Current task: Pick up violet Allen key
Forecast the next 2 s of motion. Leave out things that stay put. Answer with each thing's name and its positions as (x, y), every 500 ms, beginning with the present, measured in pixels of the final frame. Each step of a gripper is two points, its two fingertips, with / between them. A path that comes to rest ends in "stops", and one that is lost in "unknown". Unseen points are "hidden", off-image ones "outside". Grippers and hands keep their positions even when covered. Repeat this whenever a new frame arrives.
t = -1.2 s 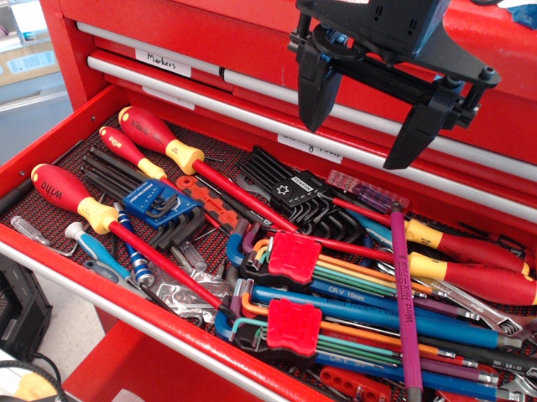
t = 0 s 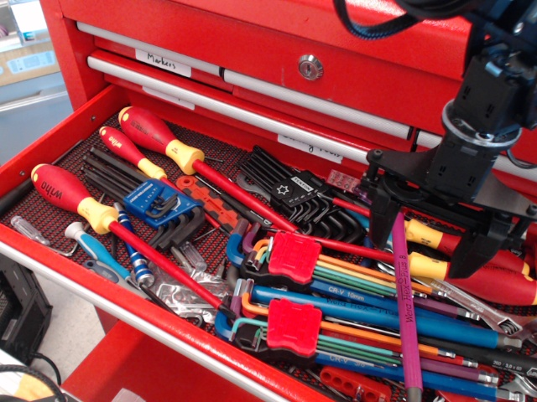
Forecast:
violet Allen key: (406, 313) (406, 313) (406, 313) (392, 310) (381, 290)
black robot gripper: (378, 247)/(453, 278) (382, 277)/(439, 299) (385, 306)/(425, 319) (377, 314)/(406, 323) (372, 290)/(399, 302)

